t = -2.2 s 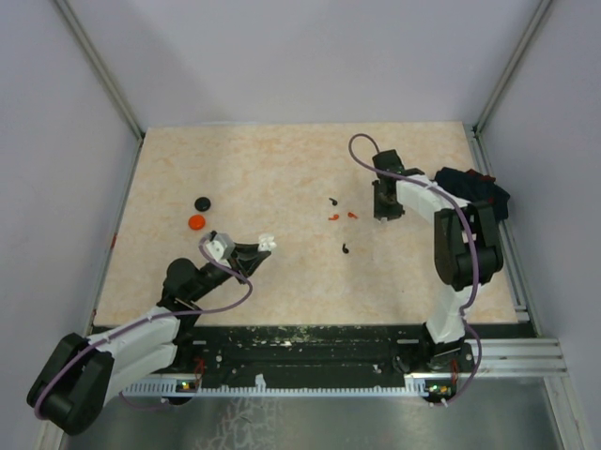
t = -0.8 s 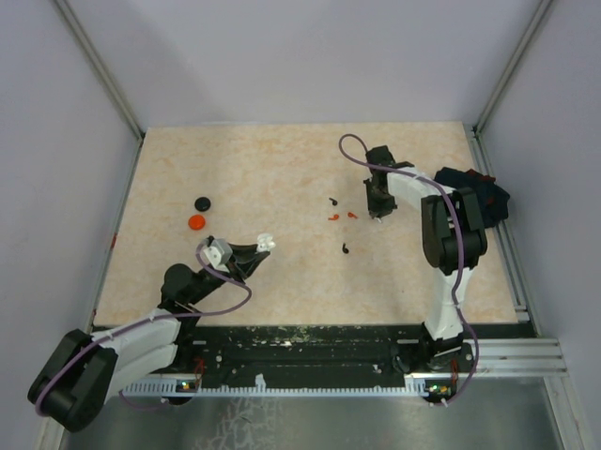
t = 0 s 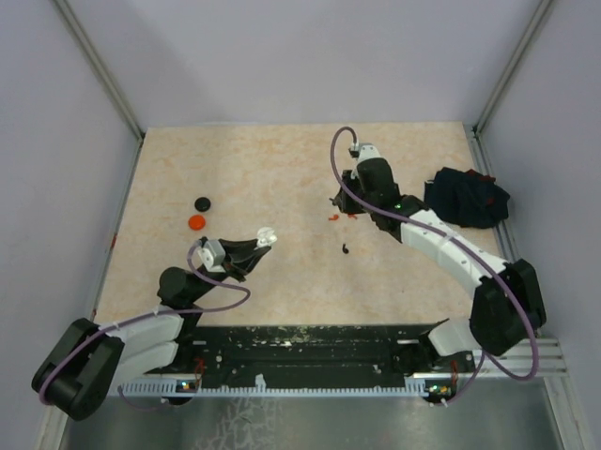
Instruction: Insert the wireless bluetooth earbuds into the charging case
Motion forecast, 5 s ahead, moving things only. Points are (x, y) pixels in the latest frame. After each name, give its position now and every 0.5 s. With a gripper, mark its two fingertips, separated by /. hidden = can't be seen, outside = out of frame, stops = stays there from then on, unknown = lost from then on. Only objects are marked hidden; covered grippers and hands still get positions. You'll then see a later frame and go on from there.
white charging case: (267, 236) (271, 228) (274, 224) (273, 225) (271, 226) (271, 225) (270, 223) (269, 228) (269, 236) (275, 246) (278, 249)
white earbud: hidden hidden (292, 209) (281, 221) hidden hidden hidden hidden hidden hidden hidden
robot's left gripper: (267, 240)/(269, 244) (270, 228)/(273, 232) (275, 228)/(277, 233) (275, 230)/(277, 234) (275, 230)/(277, 234) (274, 229)/(276, 234) (273, 228)/(276, 232) (271, 233)/(273, 237) (271, 242)/(272, 246) (278, 252)/(279, 256) (278, 253)/(279, 257)
robot's right gripper: (337, 199)/(341, 199) (317, 195)/(320, 194) (288, 211)/(291, 208) (279, 219)/(282, 217) (274, 223)/(276, 221) (272, 224)/(274, 223) (271, 225)/(278, 220) (281, 230)/(296, 221) (281, 238)/(296, 218) (275, 259)/(282, 238) (277, 260)/(282, 244)

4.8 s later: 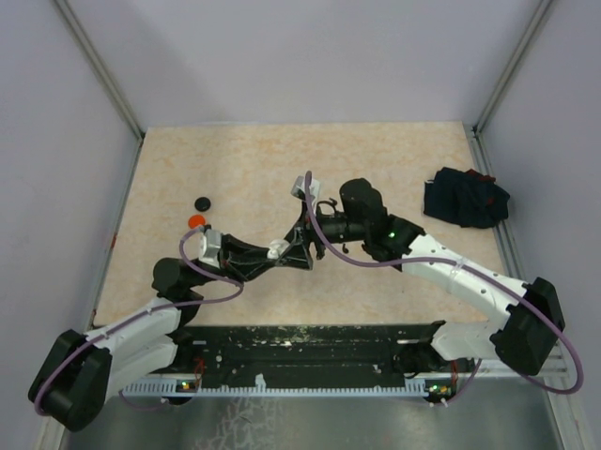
white charging case: (278, 248) (277, 250) (283, 267) (302, 288) (309, 292) (298, 286) (297, 285) (302, 287) stops
robot's left gripper: (279, 254)/(280, 258) (277, 251)/(278, 255) (281, 267)/(282, 268) (307, 294)/(309, 294) (309, 290)/(316, 289) (290, 279)/(307, 279) (297, 281)/(318, 284) (259, 271)/(287, 271) (200, 247)/(226, 238) (179, 225)/(202, 216) (187, 223)/(207, 217)
robot's right gripper: (275, 262)/(281, 243) (280, 258)/(284, 241) (293, 246)/(304, 231) (305, 240)/(320, 229) (307, 236)/(322, 226) (307, 236)/(322, 226) (308, 235)/(324, 225) stops

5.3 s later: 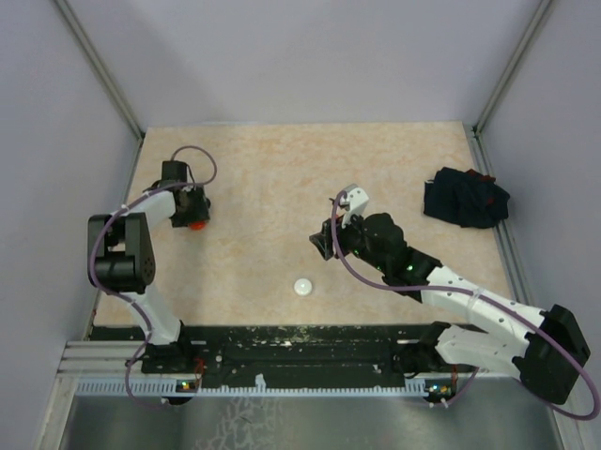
orange charging case: (196, 222) hidden hidden hidden (277, 229) (288, 238) (293, 241) (299, 231) (307, 217) stops
robot's left gripper: (189, 225)/(207, 220) (204, 225)/(219, 225) (237, 221)/(251, 226) (251, 217)/(260, 231) (278, 225)/(280, 243) (295, 232)/(293, 251) (295, 233)/(294, 251) (285, 224)/(293, 253) (284, 227)/(301, 242) (288, 223)/(296, 232) (294, 223)/(297, 229)
robot's right gripper: (311, 236)/(327, 226) (312, 237)/(327, 228) (318, 245)/(333, 237) (319, 233)/(334, 226) (301, 241)/(312, 233) (290, 245)/(299, 238) (294, 242)/(297, 239) (301, 228)/(305, 225) (310, 219)/(314, 216) (308, 221)/(311, 219) (306, 221)/(307, 218)

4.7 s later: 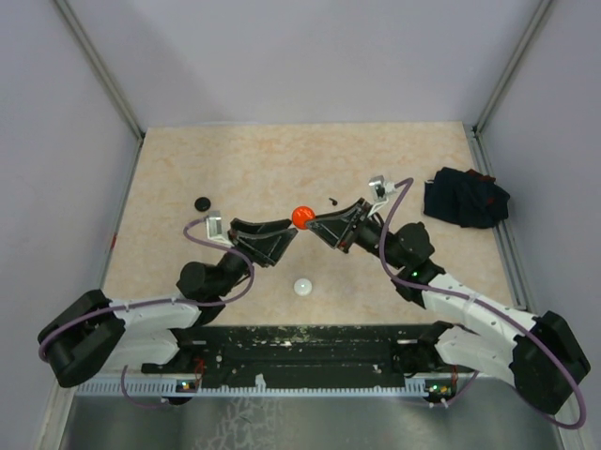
orange charging case: (302, 217) (301, 217) (301, 219) (300, 220) (300, 222) (299, 228) (293, 235) (289, 242) (295, 250) stops
robot's left gripper: (291, 221)/(296, 229) (299, 223)/(301, 228) (304, 226)/(305, 230) (302, 226)/(304, 230) (300, 225)/(301, 229) (295, 232)/(295, 232) (278, 233)/(278, 233) (286, 246)/(286, 246) (293, 255)/(293, 255) (296, 257)/(296, 257) (294, 252)/(296, 264)
robot's right gripper: (307, 220)/(309, 217) (305, 220)/(307, 217) (304, 223)/(306, 220) (304, 224)/(306, 221) (304, 226)/(306, 224) (304, 235)/(307, 230) (305, 237)/(314, 224) (301, 244)/(309, 222) (300, 260)/(303, 243) (300, 256)/(300, 252) (296, 251)/(297, 248)

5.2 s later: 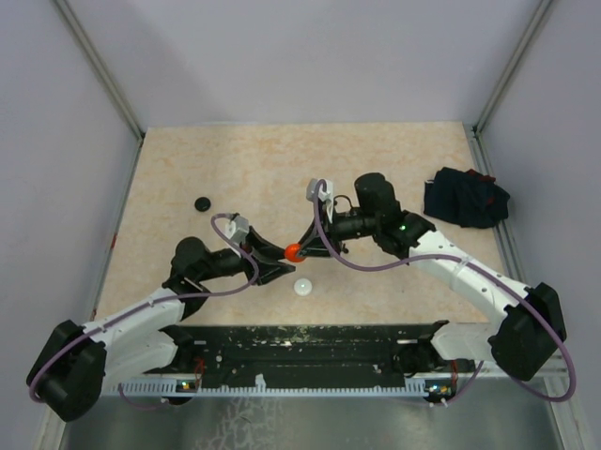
orange charging case: (295, 253) (293, 252) (292, 254) (291, 261) (290, 267) (290, 264) (289, 264) (289, 266) (290, 262) (287, 251) (283, 250)
robot's left gripper: (292, 255)/(295, 266) (293, 251)/(295, 261) (294, 256)/(294, 257) (292, 263)/(292, 267) (290, 267)/(291, 271) (291, 265)/(292, 269) (292, 267)/(292, 271) (291, 269)/(291, 273) (291, 271)/(291, 275) (286, 256)/(288, 259) (283, 254)/(285, 257)
robot's right gripper: (296, 251)/(296, 247) (294, 251)/(294, 247) (293, 253)/(294, 249) (295, 261)/(295, 254) (297, 258)/(299, 247) (292, 266)/(294, 247) (291, 266)/(294, 248) (292, 262)/(296, 244) (293, 257)/(299, 239) (309, 232)/(320, 219) (336, 211)/(350, 204)

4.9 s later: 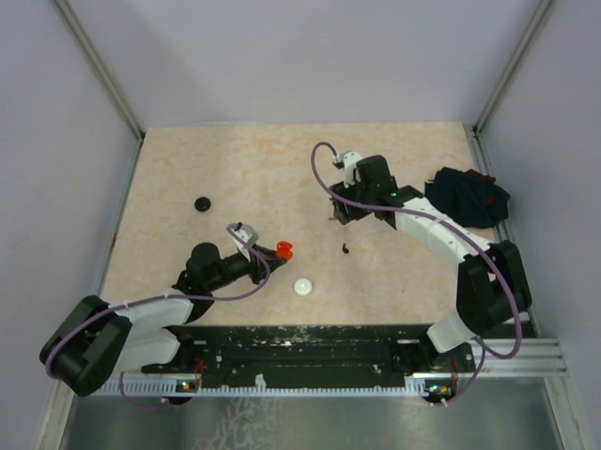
orange charging case: (284, 250) (279, 249) (278, 247) (278, 248) (278, 248) (278, 248) (276, 246) (272, 241) (272, 241) (271, 238) (270, 234)
robot's left gripper: (283, 256)/(286, 259) (278, 254)/(281, 257) (278, 253)/(280, 256) (277, 253)/(280, 256) (277, 253)/(280, 256) (277, 253)/(279, 256) (275, 256)/(277, 259) (273, 247)/(275, 251) (274, 244)/(276, 248) stops
robot's right gripper: (335, 215)/(350, 207) (335, 214)/(345, 211) (333, 214)/(341, 213) (331, 216)/(338, 215) (332, 219)/(336, 218) (332, 219)/(336, 217) (328, 225)/(331, 223) (312, 215)/(316, 213) (301, 213)/(304, 209) (285, 228)/(288, 224) (274, 233)/(276, 228)

